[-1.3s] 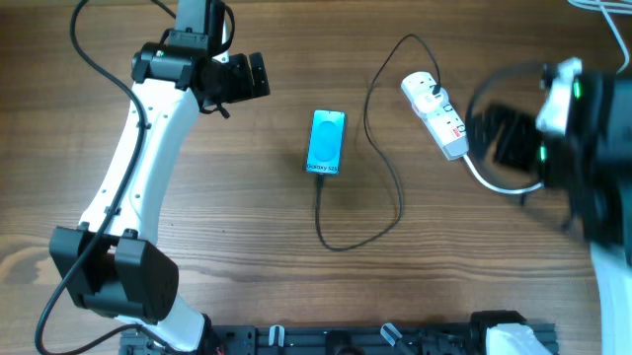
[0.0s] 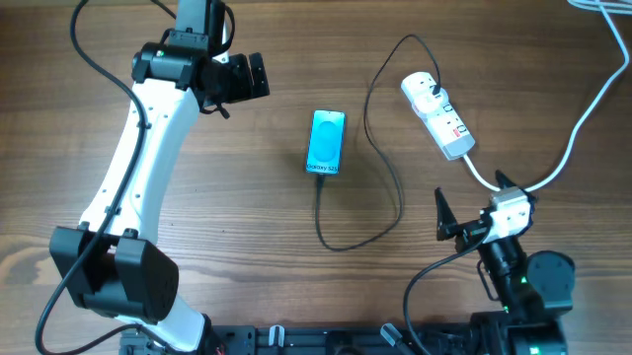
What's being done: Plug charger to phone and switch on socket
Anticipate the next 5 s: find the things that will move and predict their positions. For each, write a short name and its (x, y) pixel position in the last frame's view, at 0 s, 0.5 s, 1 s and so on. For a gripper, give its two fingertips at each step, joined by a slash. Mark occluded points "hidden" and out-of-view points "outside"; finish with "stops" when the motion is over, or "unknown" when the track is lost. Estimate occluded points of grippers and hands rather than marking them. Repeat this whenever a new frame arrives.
robot's left gripper: (212, 93)/(261, 82) (212, 93)/(261, 82) (212, 93)/(261, 82) (212, 93)/(261, 82) (212, 93)/(261, 82) (223, 94)/(273, 85) (229, 93)/(283, 88) (211, 130)/(265, 124) (206, 152)/(257, 153) (200, 173)/(249, 179) (193, 183)/(243, 191)

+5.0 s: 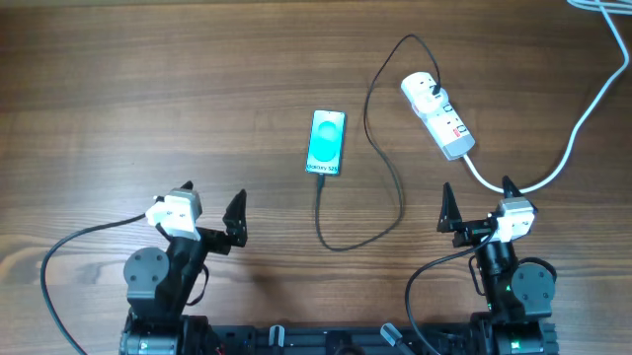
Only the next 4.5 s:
robot's left gripper: (193, 183)/(243, 191) (190, 181)/(240, 190) (181, 187)/(229, 190) (161, 189)/(215, 188) (153, 191)/(207, 186) stops

